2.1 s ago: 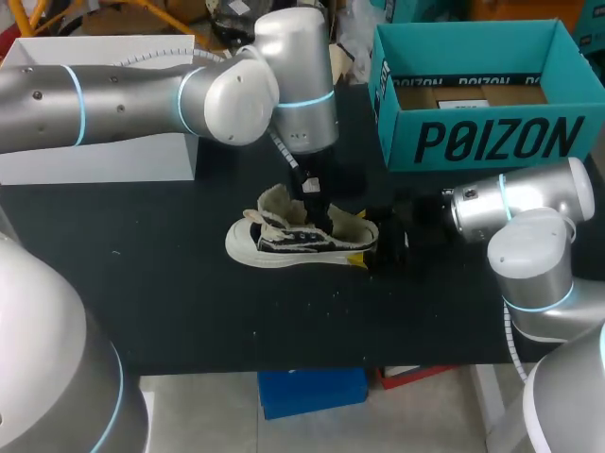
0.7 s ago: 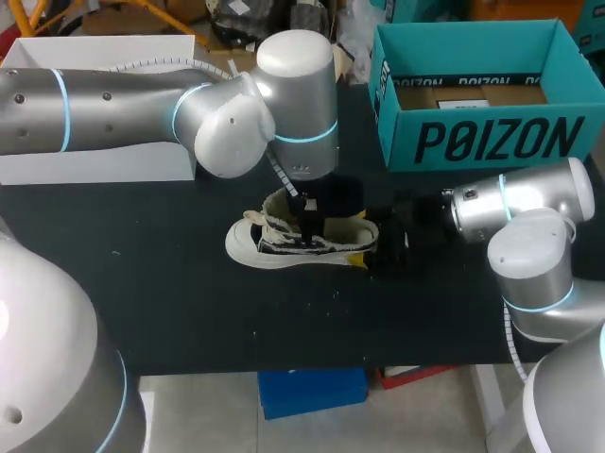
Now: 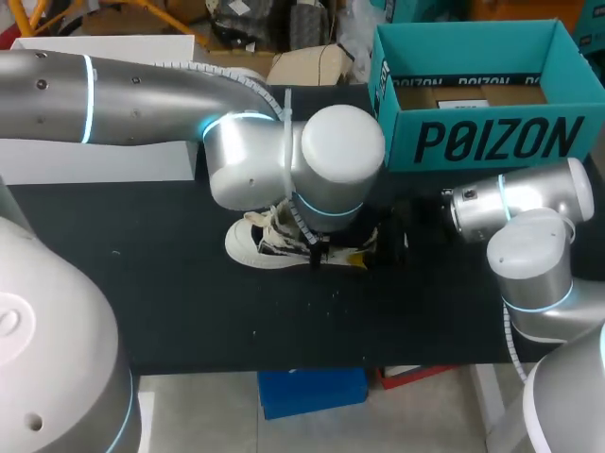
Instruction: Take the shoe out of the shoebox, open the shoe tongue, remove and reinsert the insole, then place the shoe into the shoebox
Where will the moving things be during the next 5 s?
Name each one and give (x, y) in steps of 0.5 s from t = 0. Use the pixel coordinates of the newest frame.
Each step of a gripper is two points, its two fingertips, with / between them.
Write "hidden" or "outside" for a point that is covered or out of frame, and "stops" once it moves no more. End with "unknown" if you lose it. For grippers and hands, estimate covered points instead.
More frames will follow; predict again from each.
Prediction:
robot's left gripper: (316, 242)/(314, 253) (316, 230)/(315, 244) (313, 244)/(313, 245) (315, 241)/(315, 241) (314, 229)/(314, 229) (323, 229)/(323, 229) (326, 228)/(319, 245) (324, 218)/(314, 252) (322, 217)/(317, 242) (330, 213)/(325, 240) (338, 214)/(334, 240)

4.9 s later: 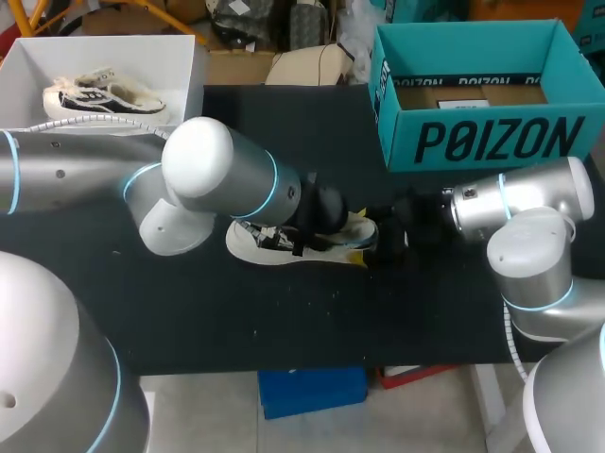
robot's left gripper: (337, 213)/(332, 241) (342, 211)/(339, 236) (353, 210)/(351, 237) (354, 223)/(354, 224) (346, 228)/(346, 228) (332, 221)/(332, 221) (345, 224)/(345, 224) (334, 238)/(334, 238) (323, 247)/(323, 247) (321, 255)/(321, 255) (322, 253)/(322, 253)

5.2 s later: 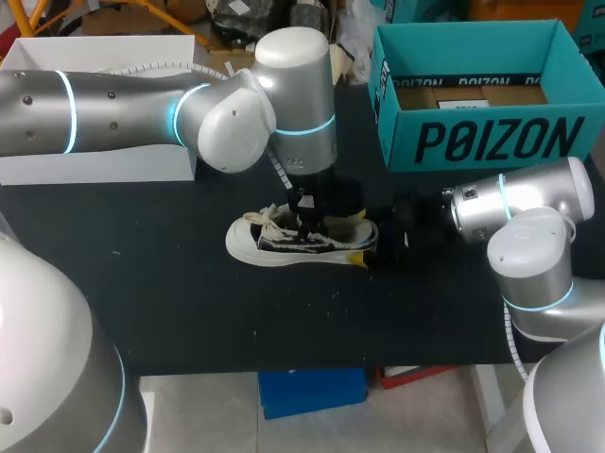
blue insole: (308, 239) (308, 239) (308, 239) (308, 239) (309, 239) (310, 238) (312, 237) (314, 235) (316, 234) (319, 232) (326, 230)
robot's left gripper: (321, 254)/(321, 254) (329, 252)/(328, 256) (329, 235)/(322, 259) (324, 238)/(322, 259) (321, 230)/(320, 253) (324, 234)/(324, 253) (333, 244)/(333, 247) (336, 242)/(335, 244) (335, 234)/(335, 236) (340, 229)/(340, 230) (349, 235)/(349, 236)

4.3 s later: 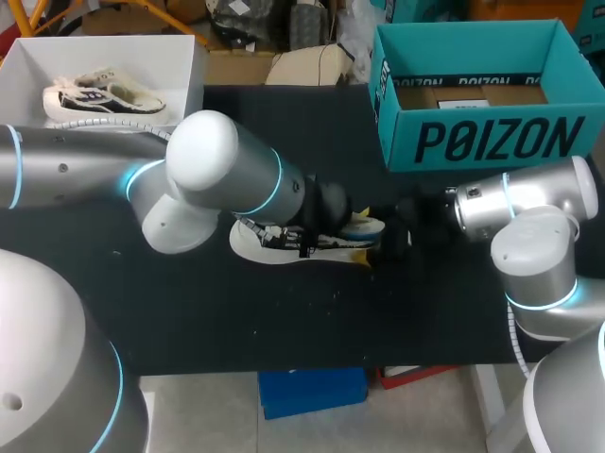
blue insole: (317, 233) (323, 231) (330, 228) (330, 228) (329, 229) (329, 230) (330, 225) (338, 200) (346, 176) (344, 158) (347, 137)
robot's left gripper: (338, 230)/(337, 231) (345, 232)/(344, 234) (356, 227)/(353, 235) (359, 223)/(355, 243) (376, 220)/(374, 234) (365, 236)/(364, 240) (360, 228)/(359, 231) (376, 163)/(375, 167) (361, 157)/(360, 161) (354, 127)/(354, 129) (344, 79)/(344, 80)

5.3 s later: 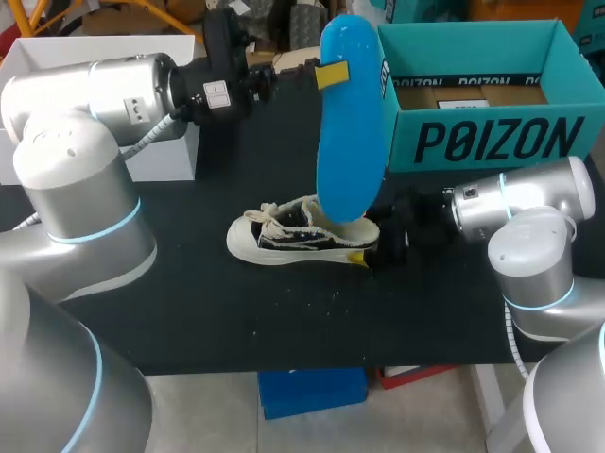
blue insole: (352, 121) (354, 92) (352, 78) stops
robot's left gripper: (347, 68)/(347, 69) (352, 32)/(352, 33) (354, 11)/(353, 12) stops
robot's right gripper: (347, 258)/(349, 228) (347, 258)/(349, 228) (347, 258)/(349, 228) (355, 246)/(354, 208) (358, 192)/(348, 154) (347, 201)/(338, 164) (351, 214)/(344, 175) (351, 216)/(343, 177) (364, 249)/(356, 214) (356, 249)/(353, 213) (355, 250)/(353, 212)

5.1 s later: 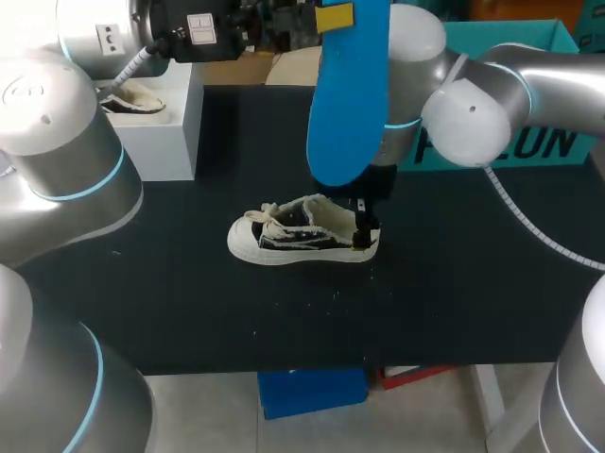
robot's right gripper: (355, 250)/(354, 212) (364, 251)/(363, 213) (363, 256)/(363, 218) (365, 257)/(363, 220) (358, 256)/(350, 219) (357, 245)/(351, 209) (362, 251)/(360, 216) (364, 253)/(362, 218) (363, 255)/(360, 219) (364, 251)/(360, 216) (367, 249)/(364, 217)

